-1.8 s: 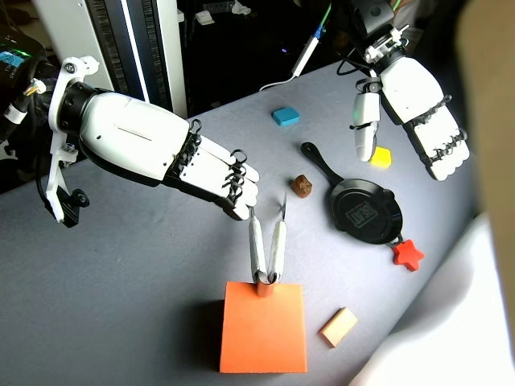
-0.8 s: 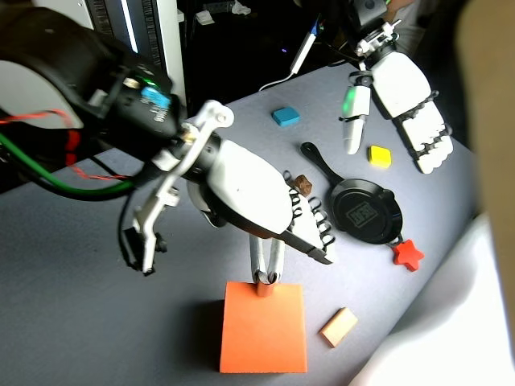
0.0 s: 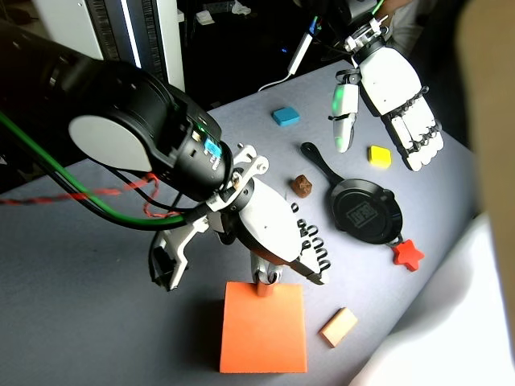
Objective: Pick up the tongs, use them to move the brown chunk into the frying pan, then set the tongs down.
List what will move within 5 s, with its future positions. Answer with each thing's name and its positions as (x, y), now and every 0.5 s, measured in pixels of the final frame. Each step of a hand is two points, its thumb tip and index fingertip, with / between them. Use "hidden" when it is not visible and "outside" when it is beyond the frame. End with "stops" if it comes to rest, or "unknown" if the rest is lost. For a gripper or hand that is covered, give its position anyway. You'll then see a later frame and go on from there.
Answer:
white-handled metal tongs: (267, 245) (267, 245) (267, 245) (267, 245) (266, 243) (265, 221) (264, 194) (267, 187) (271, 185) (274, 183) (270, 189)
orange box: (263, 327) (263, 327) (263, 327) (263, 327) (261, 329) (256, 329) (252, 329) stops
left robot hand: (240, 241)/(315, 250) (241, 249)/(311, 258) (245, 246)/(314, 254) (247, 250)/(301, 254) (250, 248)/(288, 251) (252, 226)/(286, 230) (254, 198)/(286, 206) (257, 189)/(286, 200) (260, 185)/(286, 198) (263, 180)/(286, 197) (259, 185)/(282, 200)
right robot hand: (341, 150)/(414, 168) (339, 150)/(407, 167) (340, 150)/(407, 165) (339, 149)/(406, 163) (339, 149)/(406, 163) (340, 149)/(407, 162) (340, 149)/(407, 161) (341, 149)/(408, 161) (343, 149)/(409, 160) (345, 149)/(409, 160) (355, 149)/(421, 158)

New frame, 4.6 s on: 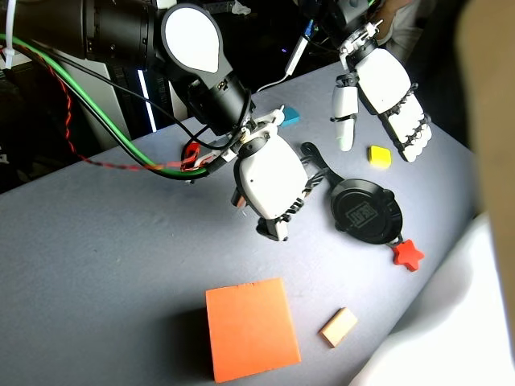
white-handled metal tongs: (275, 183) (269, 191) (268, 195) (274, 192) (273, 187) (269, 190) (267, 192) (269, 194) (272, 195) (271, 201) (265, 207)
left robot hand: (263, 179)/(286, 196) (258, 186)/(281, 201) (258, 191)/(281, 205) (262, 187)/(286, 202) (261, 183)/(286, 198) (257, 184)/(283, 200) (256, 187)/(282, 201) (259, 189)/(284, 203) (262, 190)/(287, 204) (261, 195)/(286, 209) (255, 201)/(278, 215)
right robot hand: (345, 149)/(410, 160) (358, 149)/(424, 158) (368, 149)/(435, 156) (369, 148)/(435, 154) (367, 148)/(432, 154) (364, 148)/(429, 155) stops

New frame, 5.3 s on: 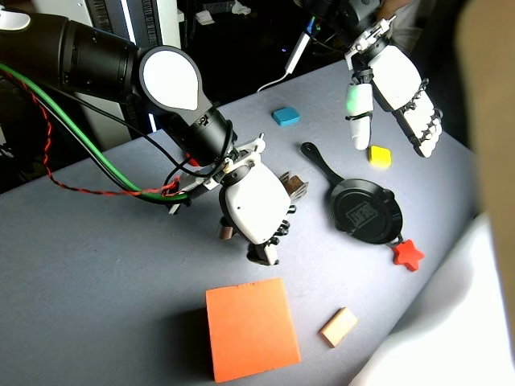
white-handled metal tongs: (261, 208) (258, 206) (262, 204) (278, 204) (299, 206) (338, 215) (334, 213) (333, 203) (320, 194) (284, 200) (248, 205)
brown chunk: (293, 186) (287, 184) (292, 183) (312, 185) (335, 187) (369, 195) (365, 204) (365, 211) stops
left robot hand: (251, 202)/(272, 216) (250, 200)/(267, 213) (255, 198)/(271, 211) (272, 197)/(287, 211) (293, 197)/(308, 213) (331, 206)/(345, 222) (326, 205)/(341, 224) (325, 196)/(343, 220) (310, 188)/(331, 214) (272, 192)/(293, 217) (233, 197)/(254, 221)

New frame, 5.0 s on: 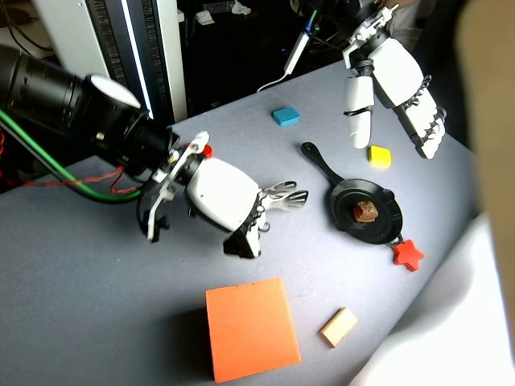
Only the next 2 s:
white-handled metal tongs: (248, 205) (246, 216) (245, 222) stops
left robot hand: (233, 197)/(254, 221) (230, 208)/(264, 230) (216, 206)/(256, 224) (186, 185)/(222, 196) (168, 172)/(202, 179)
right robot hand: (360, 146)/(428, 157) (330, 143)/(401, 158) (313, 141)/(379, 160) (316, 140)/(365, 160) (317, 140)/(356, 161)

